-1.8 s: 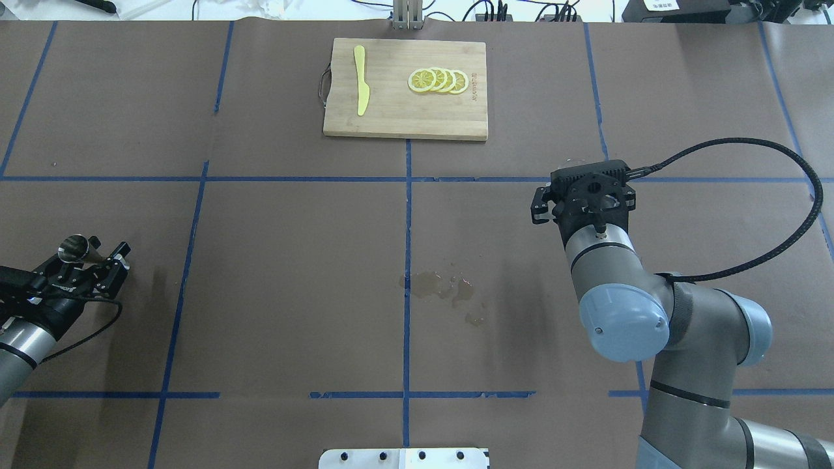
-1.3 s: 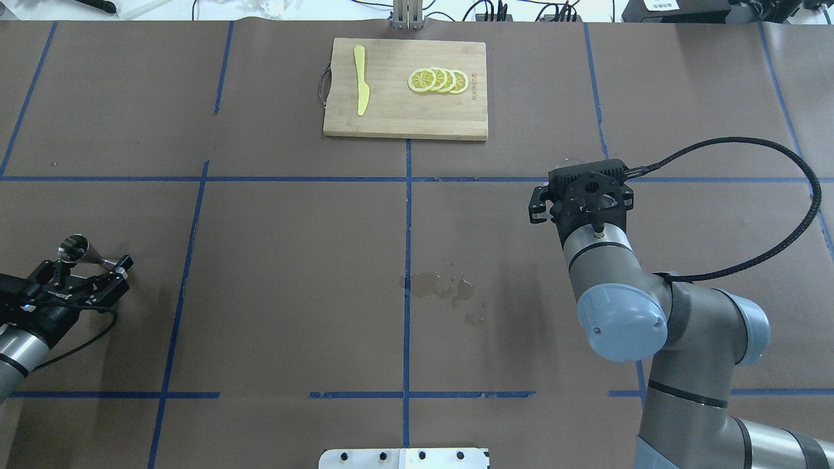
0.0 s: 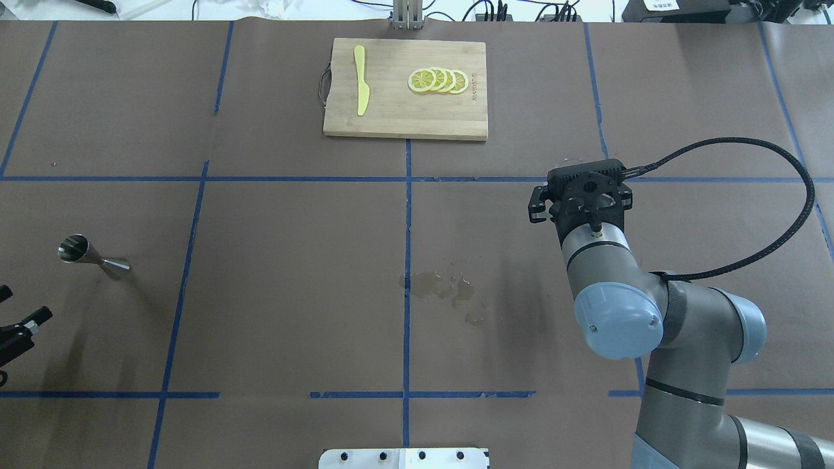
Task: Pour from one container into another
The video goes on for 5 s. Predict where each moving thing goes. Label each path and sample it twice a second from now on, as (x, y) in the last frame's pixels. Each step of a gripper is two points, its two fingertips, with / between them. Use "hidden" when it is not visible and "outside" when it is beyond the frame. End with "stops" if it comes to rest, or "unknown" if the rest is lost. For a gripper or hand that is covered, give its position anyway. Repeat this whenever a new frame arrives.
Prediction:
small clear glass cup: hidden hidden (586, 193) (594, 217) (608, 239) (618, 258) stops
robot's left gripper: (9, 290)/(47, 310) outside outside/(25, 148) outside/(9, 53) outside/(7, 30) outside/(7, 24) outside/(7, 23) stops
robot's right gripper: (554, 178)/(584, 173) (556, 183)/(586, 181) (566, 193)/(595, 193) (577, 220)/(604, 220) (589, 238)/(615, 239) (599, 246)/(625, 246) (596, 249)/(621, 249) (597, 251)/(622, 252) (590, 253)/(629, 254) (594, 260)/(642, 260) (604, 279)/(654, 277)

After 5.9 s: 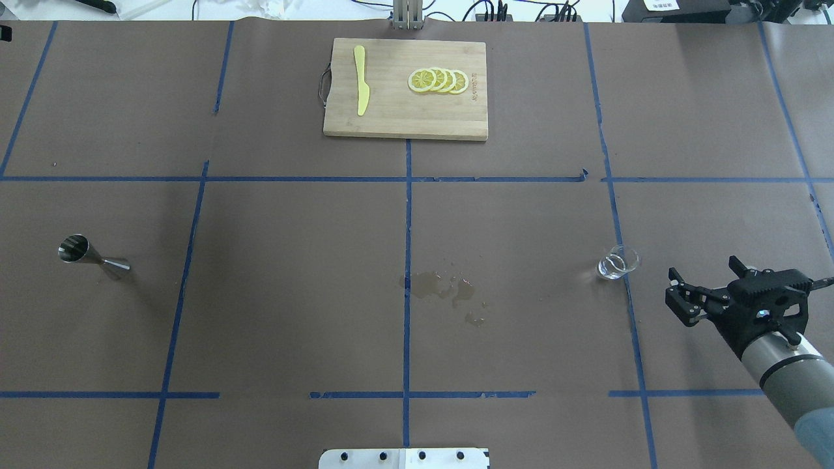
robot's left gripper: outside/(7, 35) outside outside outside outside outside outside outside outside outside outside
robot's right gripper: (674, 270)/(730, 260) (709, 210)/(765, 195) (754, 157)/(804, 142) (804, 127)/outside outside outside outside outside outside outside outside

